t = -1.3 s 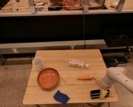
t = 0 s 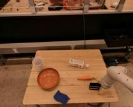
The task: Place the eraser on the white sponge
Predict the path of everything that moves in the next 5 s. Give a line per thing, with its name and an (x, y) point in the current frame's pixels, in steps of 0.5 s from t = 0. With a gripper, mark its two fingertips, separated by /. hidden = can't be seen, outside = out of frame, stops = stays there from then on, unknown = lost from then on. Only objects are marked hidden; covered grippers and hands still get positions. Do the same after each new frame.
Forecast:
black striped eraser: (99, 87) (96, 87) (94, 87) (91, 87) (88, 87) (85, 87) (83, 87) (80, 87) (77, 87) (75, 87) (72, 87)
robot's right gripper: (99, 96)/(96, 85) (98, 92)/(97, 89) (97, 89)/(96, 88) (96, 87)/(95, 86) (91, 86)/(91, 85) (87, 86)/(87, 85) (85, 86)/(85, 85) (81, 86)/(81, 85) (77, 87)/(76, 87) (74, 88)/(73, 87) (72, 89)/(71, 88)

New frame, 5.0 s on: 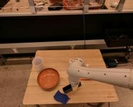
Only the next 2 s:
black striped eraser: (72, 87) (71, 88) (70, 88) (68, 89) (67, 89)
robot's right gripper: (72, 89)/(71, 88) (71, 89)/(70, 88) (70, 90)/(69, 89) (68, 90)/(68, 89) (68, 90)/(67, 89)

